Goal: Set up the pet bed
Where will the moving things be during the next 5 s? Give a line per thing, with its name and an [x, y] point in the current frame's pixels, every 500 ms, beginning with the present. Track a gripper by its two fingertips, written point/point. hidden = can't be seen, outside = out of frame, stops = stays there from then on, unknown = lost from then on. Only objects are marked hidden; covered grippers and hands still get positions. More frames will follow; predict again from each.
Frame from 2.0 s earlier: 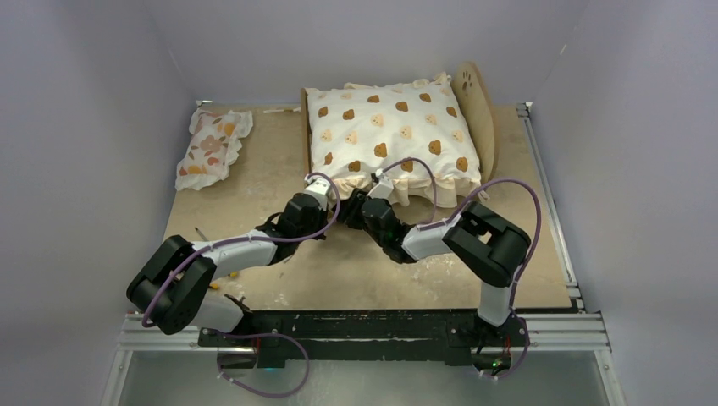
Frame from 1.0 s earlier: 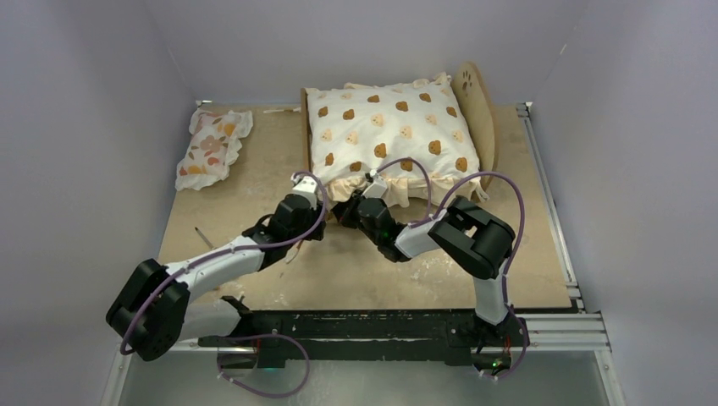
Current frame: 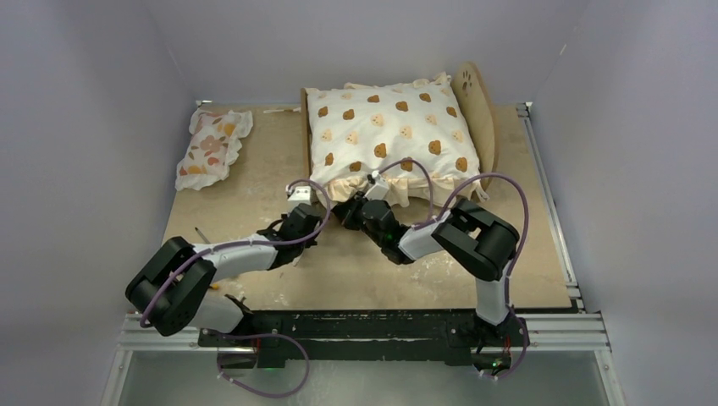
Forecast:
robot's left gripper: [305, 231]/[306, 231] [272, 206]/[273, 206] [268, 193]/[269, 192] [267, 216]/[268, 215] [272, 236]/[273, 235] [286, 243]/[287, 242] [271, 240]/[271, 239] [270, 246]/[271, 245] [272, 247]/[273, 246] [279, 233]/[303, 228] [293, 210]/[309, 209]
robot's right gripper: [335, 207]/[335, 207] [347, 209]/[347, 209] [357, 214]/[357, 214] [351, 210]/[351, 210] [326, 168]/[326, 168] [338, 135]/[338, 135] [333, 132]/[333, 132] [336, 137]/[336, 137] [321, 193]/[321, 193] [323, 180]/[323, 180] [321, 176]/[321, 176]

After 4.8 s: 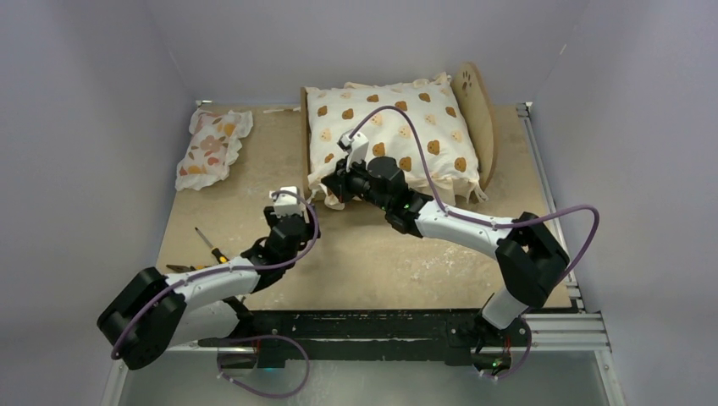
robot's left gripper: [289, 215]/[314, 214] [303, 213]/[304, 213] [310, 220]/[311, 219] [311, 220]/[312, 219] [302, 232]/[309, 229] [283, 225]/[300, 218] [272, 228]/[293, 222] stops
robot's right gripper: [322, 179]/[322, 179] [323, 147]/[323, 147] [331, 129]/[331, 129] [342, 140]/[342, 140] [327, 217]/[327, 217] [325, 241]/[334, 233] [322, 192]/[333, 185] [321, 192]/[329, 186] [324, 190]/[324, 190] [312, 222]/[312, 222] [327, 206]/[339, 198]

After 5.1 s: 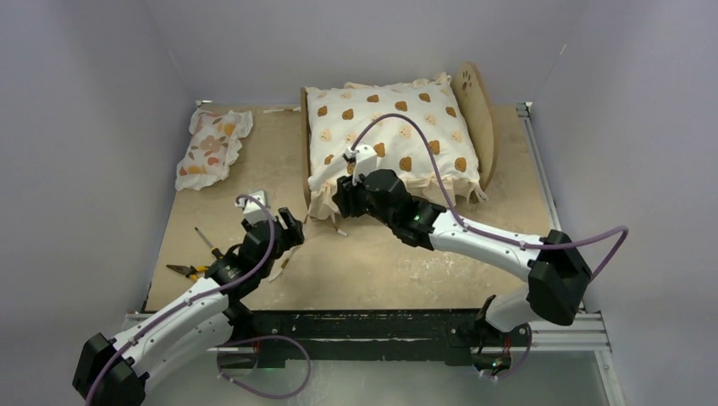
white bear-print cushion with ties: [392, 142] [392, 144] [392, 144] [392, 145] [360, 141] [306, 136] stops
wooden pet bed frame: [397, 146] [397, 146] [397, 146] [397, 146] [366, 143] [311, 138] stops
robot's left gripper: [278, 227]/[300, 222] [283, 219]/[304, 214] [291, 199]/[314, 194] [295, 197]/[318, 193] [308, 199]/[330, 198] [319, 204]/[341, 203] [344, 212]/[364, 213] [371, 222]/[389, 222] [381, 213]/[395, 211] [385, 212]/[387, 212] [377, 214]/[378, 214]
robot's right gripper: [334, 197]/[347, 190] [342, 217]/[343, 217] [379, 160]/[402, 154] [491, 106]/[521, 115] [452, 127]/[476, 131] [372, 138]/[396, 135] [395, 178]/[420, 174] [417, 195]/[442, 199] [419, 192]/[443, 197] [419, 192]/[443, 197] [403, 200]/[427, 200]

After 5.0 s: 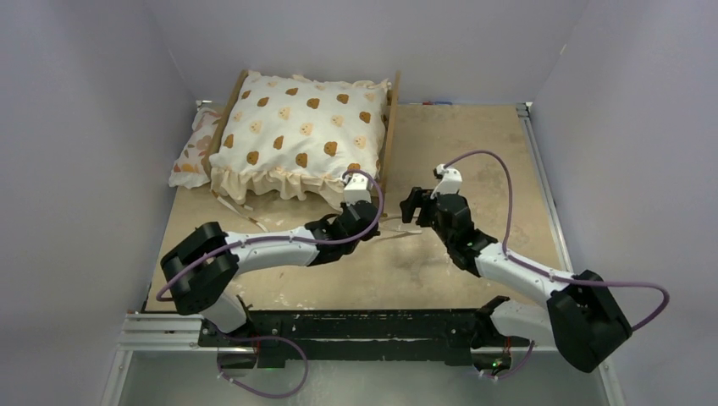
robot's left gripper: [374, 216]/[375, 216] [360, 223]/[361, 223] [362, 218]/[363, 218] [356, 220]/[357, 220] [351, 221]/[352, 222] [353, 218]/[354, 219] [341, 185]/[342, 185] [333, 155]/[334, 155] [337, 151]/[339, 151] [342, 155]/[343, 155] [352, 163]/[354, 163]
robot's right gripper: [402, 202]/[426, 201] [395, 209]/[418, 208] [386, 214]/[406, 212] [372, 239]/[387, 235] [377, 229]/[384, 227] [380, 232]/[380, 232] [369, 152]/[369, 152] [373, 134]/[373, 134] [373, 142]/[373, 142] [370, 147]/[390, 138] [378, 150]/[405, 149]

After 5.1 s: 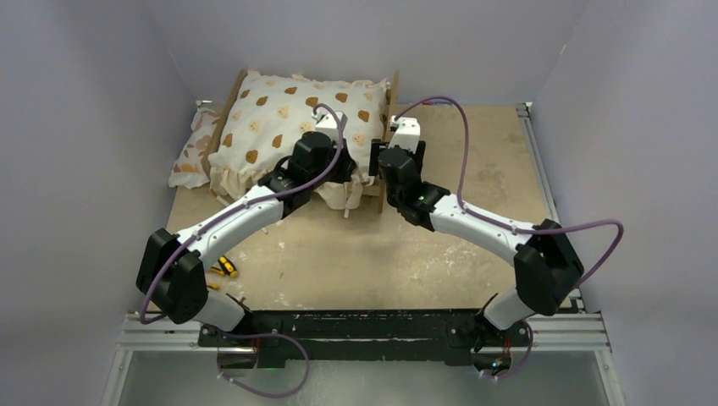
robot's left gripper: [354, 164]/[356, 164] [354, 174]/[356, 174] [355, 177]/[356, 177] [356, 175]/[357, 175] [356, 174]/[357, 175] [355, 176]/[356, 176] [349, 174]/[351, 174] [351, 189]/[366, 196] [361, 218]/[377, 228] [363, 191]/[379, 199] [374, 195]/[379, 197]
robot's right gripper: [378, 153]/[405, 154] [382, 172]/[409, 175] [384, 157]/[413, 160] [382, 173]/[411, 174] [380, 160]/[411, 161] [385, 171]/[414, 172] [386, 159]/[414, 158] [380, 153]/[409, 151] [400, 163]/[430, 163] stops

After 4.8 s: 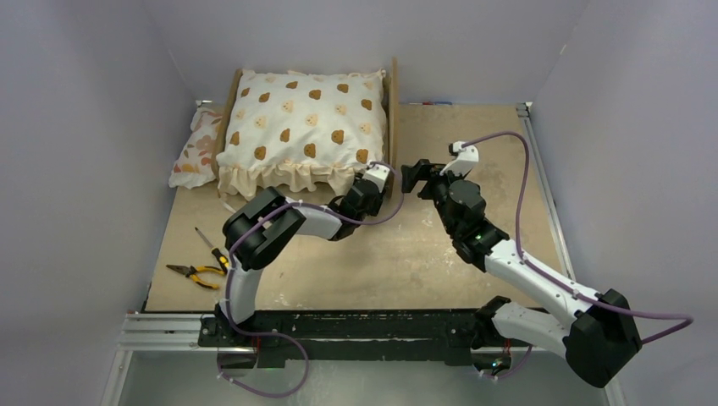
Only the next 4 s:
robot's left gripper: [366, 192]/[378, 197] [381, 205]/[383, 206] [384, 240]/[388, 242] [367, 233]/[379, 238] [350, 234]/[361, 237] [339, 235]/[351, 238] [342, 235]/[354, 237] [345, 233]/[356, 234] [335, 229]/[347, 229]
robot's right gripper: [404, 165]/[433, 166] [405, 164]/[435, 165] [403, 188]/[430, 190] [392, 205]/[410, 206] [379, 219]/[391, 218] [386, 223]/[386, 223] [385, 250]/[385, 250] [368, 243]/[368, 243] [349, 246]/[361, 244]

